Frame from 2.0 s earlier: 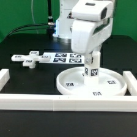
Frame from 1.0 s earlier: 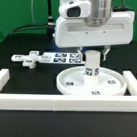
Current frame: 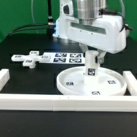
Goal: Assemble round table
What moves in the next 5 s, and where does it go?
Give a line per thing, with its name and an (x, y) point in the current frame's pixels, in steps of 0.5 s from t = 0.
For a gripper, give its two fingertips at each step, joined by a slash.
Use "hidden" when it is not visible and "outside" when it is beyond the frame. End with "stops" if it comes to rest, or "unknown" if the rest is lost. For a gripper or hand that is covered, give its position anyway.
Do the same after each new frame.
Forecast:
gripper: (88, 59)/(98, 62) (87, 58)/(100, 63) (85, 59)/(106, 62) (82, 62)/(106, 60) (83, 63)/(104, 58) (87, 65)/(99, 57) (91, 65)/(97, 57) (92, 63)/(96, 59) (89, 63)/(99, 59) (86, 62)/(100, 60) (85, 61)/(100, 61)

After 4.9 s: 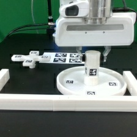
gripper: (85, 61)/(100, 61) (84, 61)/(101, 62) (77, 55)/(101, 55) (73, 50)/(96, 49) (43, 48)/(63, 44) (39, 49)/(58, 44) (32, 46)/(50, 43) (22, 48)/(40, 46) (21, 53)/(39, 50) (21, 57)/(38, 53) (21, 57)/(38, 54)

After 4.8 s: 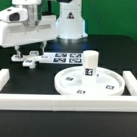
white cross-shaped table base: (31, 59) (31, 59) (32, 59) (33, 59) (34, 58) (34, 58) (34, 58) (34, 58) (36, 56) (44, 51) (52, 45)
gripper: (22, 57)/(39, 54) (22, 58)/(39, 54) (22, 59)/(39, 55) (23, 59)/(40, 55) (24, 59)/(40, 55) (25, 59)/(41, 55) (25, 60)/(41, 56) (25, 62)/(41, 58) (26, 61)/(38, 58) (29, 56)/(41, 54) (46, 48)/(61, 44)

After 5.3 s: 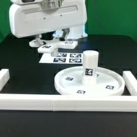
white cross-shaped table base: (54, 45) (73, 34) (79, 34) (91, 33) (92, 37) (90, 42) (90, 45) (90, 49) (89, 49) (89, 50) (91, 50)
gripper: (46, 49)/(60, 45) (65, 37)/(81, 33) (70, 37)/(86, 33) (83, 35)/(97, 33) (85, 40)/(98, 37) (83, 44)/(96, 41) (83, 47)/(96, 44) (83, 53)/(96, 49) (82, 53)/(95, 49) (82, 53)/(96, 49) (83, 51)/(99, 51)

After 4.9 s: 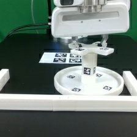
gripper: (82, 52)/(98, 51) (86, 51)/(100, 52) (88, 50)/(98, 53) (87, 44)/(103, 47) (87, 43)/(105, 46) (85, 44)/(109, 43) (84, 48)/(106, 45) (84, 48)/(105, 45) (85, 49)/(106, 45) (83, 51)/(104, 47) (86, 52)/(100, 49)

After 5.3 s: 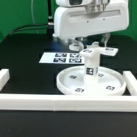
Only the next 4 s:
gripper: (86, 52)/(100, 49) (85, 51)/(101, 50) (86, 50)/(101, 51) (88, 49)/(97, 52) (92, 49)/(93, 53) (94, 49)/(92, 53) (96, 40)/(96, 44) (94, 41)/(105, 43) (91, 42)/(110, 41)

